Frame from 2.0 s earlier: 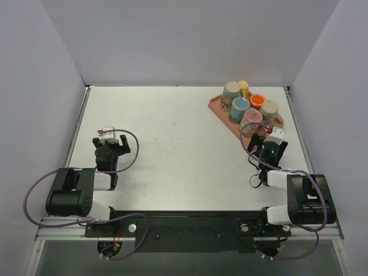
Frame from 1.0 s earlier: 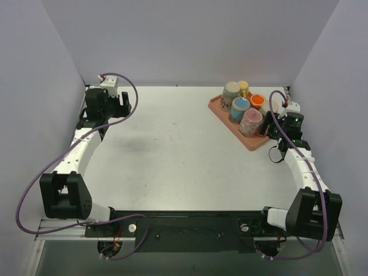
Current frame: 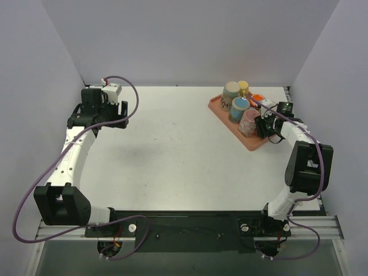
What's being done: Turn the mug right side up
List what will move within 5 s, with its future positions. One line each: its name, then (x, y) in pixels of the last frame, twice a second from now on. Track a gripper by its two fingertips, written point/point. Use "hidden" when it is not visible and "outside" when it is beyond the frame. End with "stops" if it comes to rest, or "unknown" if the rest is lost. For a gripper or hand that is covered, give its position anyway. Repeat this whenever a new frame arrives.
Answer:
pink patterned mug: (249, 122) (248, 122) (247, 124) (251, 126) (255, 129) (257, 130) (255, 134) (253, 136) (252, 133) stops
robot's left gripper: (112, 118)/(128, 121) (114, 120)/(129, 122) (126, 120)/(138, 131) (148, 121)/(157, 135) (171, 126)/(178, 141) (174, 123)/(181, 137) (178, 124)/(185, 138) (180, 125)/(186, 139) (182, 126)/(188, 140) (223, 115)/(226, 129) (247, 118)/(247, 131)
robot's right gripper: (258, 134)/(264, 131) (258, 133)/(260, 132) (256, 128)/(259, 128) (259, 130)/(262, 131) (263, 134)/(265, 135) (264, 134)/(266, 135) (264, 130)/(266, 132) (265, 131)/(267, 133) (262, 138)/(264, 139) (260, 141)/(262, 142) (261, 143)/(263, 144)

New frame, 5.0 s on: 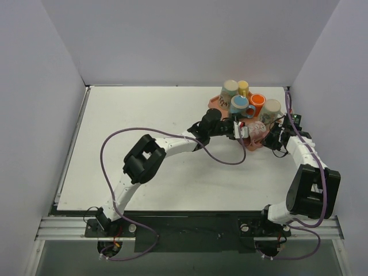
pink patterned mug: (252, 133) (253, 133) (253, 133) (233, 125) (154, 117) (113, 125) (107, 129) stops
robot's left gripper: (247, 118)/(247, 131) (247, 124)/(247, 132) (247, 126)/(247, 126) (229, 118)/(229, 119) (149, 108)/(150, 108) (93, 127)/(93, 127) (98, 131)/(100, 130) (90, 114)/(99, 113) (120, 105)/(129, 109) (121, 96)/(130, 101) (125, 93)/(133, 98)
robot's right gripper: (261, 143)/(263, 144) (261, 143)/(263, 144) (259, 143)/(263, 146) (269, 123)/(282, 131) (268, 125)/(289, 134) (267, 126)/(288, 135) (266, 127)/(287, 136) (278, 123)/(297, 130) (281, 120)/(297, 114) (278, 126)/(289, 118) (275, 125)/(286, 116)

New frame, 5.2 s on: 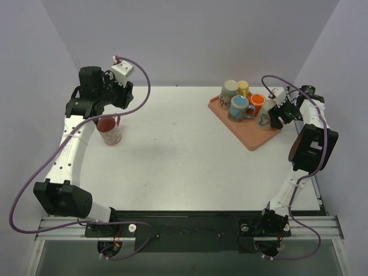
cream patterned mug: (267, 114) (266, 114) (269, 113) (274, 118) (270, 123) (260, 125) (243, 121) (233, 123) (230, 124) (226, 125) (176, 131)
robot's left gripper: (125, 92)/(133, 97) (127, 89)/(135, 94) (142, 97)/(149, 104) (165, 116)/(169, 126) (173, 123)/(178, 133) (190, 133)/(194, 143) (199, 131)/(206, 142) (214, 131)/(222, 144) (220, 123)/(224, 128) (216, 122)/(216, 122) (172, 125)/(172, 125)
robot's right gripper: (272, 126)/(280, 118) (271, 129)/(273, 127) (270, 124)/(272, 124) (268, 120)/(270, 121) (264, 120)/(265, 122) (258, 113)/(258, 115) (236, 108)/(237, 110) (225, 111)/(226, 113) (223, 110)/(223, 112) (223, 108)/(227, 117) (221, 119)/(237, 130)

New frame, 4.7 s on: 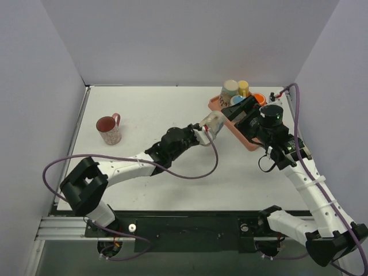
cream patterned mug: (212, 126) (145, 135) (115, 152) (107, 155) stops
robot's left gripper: (199, 125)/(199, 125) (137, 133)/(137, 133) (101, 156)/(101, 156) (94, 158)/(95, 158) (86, 153)/(95, 151) (75, 139)/(86, 138) (104, 111)/(115, 115) (104, 109)/(115, 113) (108, 108)/(118, 112) (110, 105)/(120, 110) (121, 110)/(130, 117)
robot's right gripper: (222, 110)/(235, 124) (222, 122)/(240, 130) (223, 124)/(242, 131) (236, 121)/(256, 129) (253, 119)/(271, 123) (251, 110)/(265, 113) (250, 109)/(260, 110) (242, 113)/(249, 112) (242, 116)/(250, 113) (239, 118)/(245, 114) (239, 114)/(242, 114)

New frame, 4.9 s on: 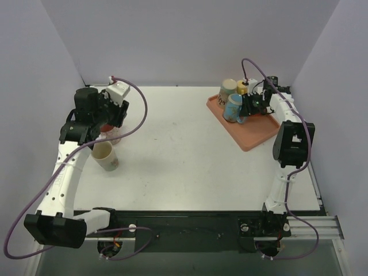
blue butterfly mug: (233, 108) (238, 112) (233, 109) (214, 116) (201, 118) (190, 132) (160, 137) (140, 134) stops
robot's left gripper: (117, 108)/(127, 114) (154, 126)/(159, 136) (183, 137)/(186, 149) (186, 125)/(192, 138) (184, 116)/(188, 125) (182, 121)/(182, 121) (151, 129)/(151, 130) (130, 133)/(130, 134) (123, 128)/(133, 129) (119, 109)/(129, 112) (127, 101)/(137, 107)
robot's right gripper: (239, 115)/(242, 115) (241, 110)/(243, 111) (239, 114)/(241, 116) (216, 122)/(218, 124) (202, 126)/(204, 128) (201, 127)/(210, 132) (216, 123)/(232, 130) (219, 126)/(237, 132) (231, 127)/(251, 131) (249, 106)/(267, 104) (256, 110)/(268, 105)

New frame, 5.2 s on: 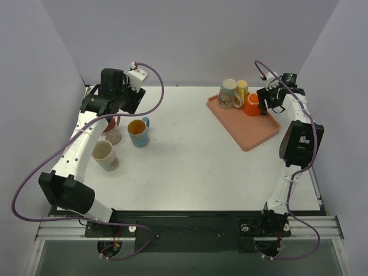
orange mug: (253, 105) (253, 105) (252, 104) (249, 106) (225, 113) (199, 117) (190, 120) (173, 137) (139, 156) (135, 160) (134, 161)
robot's left gripper: (126, 98)/(137, 105) (128, 98)/(138, 104) (132, 97)/(142, 105) (153, 115)/(160, 130) (176, 118)/(180, 130) (179, 117)/(182, 125) (180, 115)/(180, 115) (170, 131)/(170, 131) (130, 152)/(130, 152) (127, 157)/(127, 157) (126, 144)/(130, 151)
robot's right gripper: (260, 108)/(271, 104) (261, 111)/(267, 108) (260, 114)/(262, 113) (258, 117)/(260, 118) (226, 125)/(228, 125) (201, 133)/(202, 133) (192, 132)/(194, 133) (210, 125)/(226, 129) (215, 128)/(233, 130) (216, 130)/(235, 131) (231, 126)/(251, 120)

